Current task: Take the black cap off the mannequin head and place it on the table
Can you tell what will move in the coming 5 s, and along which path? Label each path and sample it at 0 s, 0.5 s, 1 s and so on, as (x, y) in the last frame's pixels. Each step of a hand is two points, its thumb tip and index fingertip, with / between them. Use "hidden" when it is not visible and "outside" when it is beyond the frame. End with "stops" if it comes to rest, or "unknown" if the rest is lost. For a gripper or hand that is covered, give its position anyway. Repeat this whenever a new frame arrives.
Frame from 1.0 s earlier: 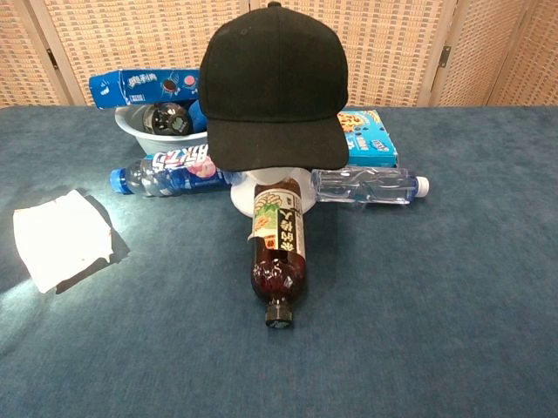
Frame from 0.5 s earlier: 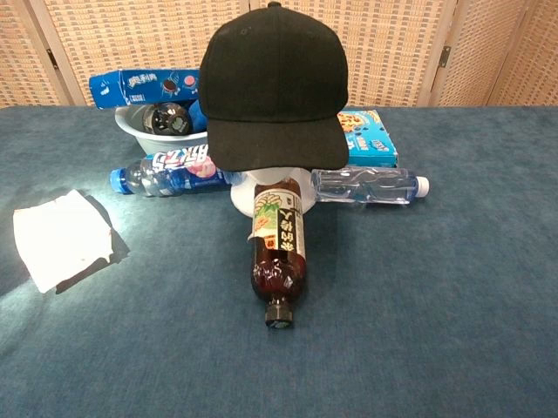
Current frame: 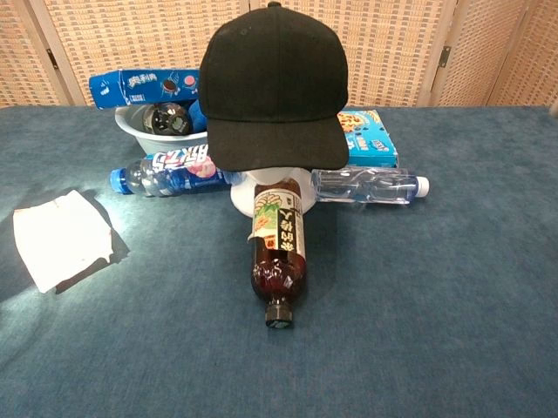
black baseball cap: (274, 91) (274, 91) (274, 91) (273, 89) (271, 78) (270, 59) (263, 42) (252, 22) (258, 5) (319, 3) (429, 13)
right robot hand: (556, 180)/(555, 117) (448, 185)/(417, 126) (364, 182)/(341, 129) (325, 179)/(302, 132) (302, 152)/(281, 115) (288, 100)/(274, 81) (275, 37)/(268, 29) (270, 0)/(266, 0) outside outside outside

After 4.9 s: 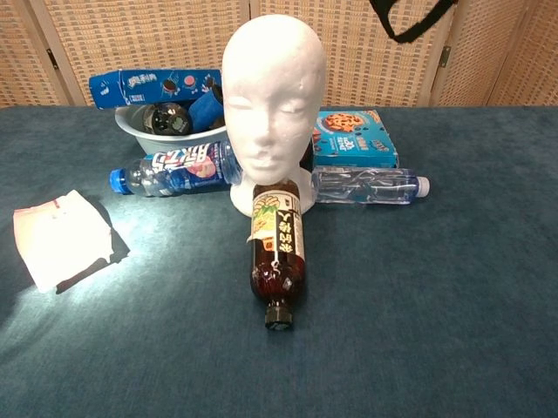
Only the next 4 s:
black baseball cap: (414, 5) (490, 45) (500, 101) (481, 135) (480, 159) (489, 179) (497, 195) (500, 199) (500, 199)
right robot hand: outside outside outside (544, 142)/(538, 132) (551, 155)/(543, 136) (556, 183)/(550, 140) outside outside outside

